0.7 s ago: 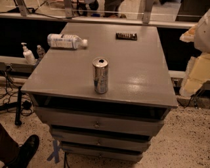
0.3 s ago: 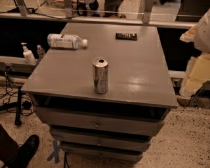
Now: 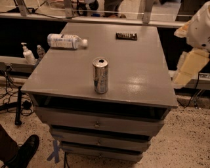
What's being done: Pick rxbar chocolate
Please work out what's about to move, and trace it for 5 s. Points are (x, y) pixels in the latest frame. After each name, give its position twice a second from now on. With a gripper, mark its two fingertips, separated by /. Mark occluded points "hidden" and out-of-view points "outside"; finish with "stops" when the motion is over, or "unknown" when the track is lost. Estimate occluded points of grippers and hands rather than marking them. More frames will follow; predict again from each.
robot gripper: (178, 86)/(176, 33) (163, 69)/(167, 24) (153, 60)/(163, 21) (147, 55)/(161, 22) (141, 47)/(159, 24) (136, 39)/(154, 25) (130, 37)/(146, 27) (125, 38)/(139, 29) (125, 39)/(136, 32) (126, 38)/(134, 32) (131, 35)/(135, 31)

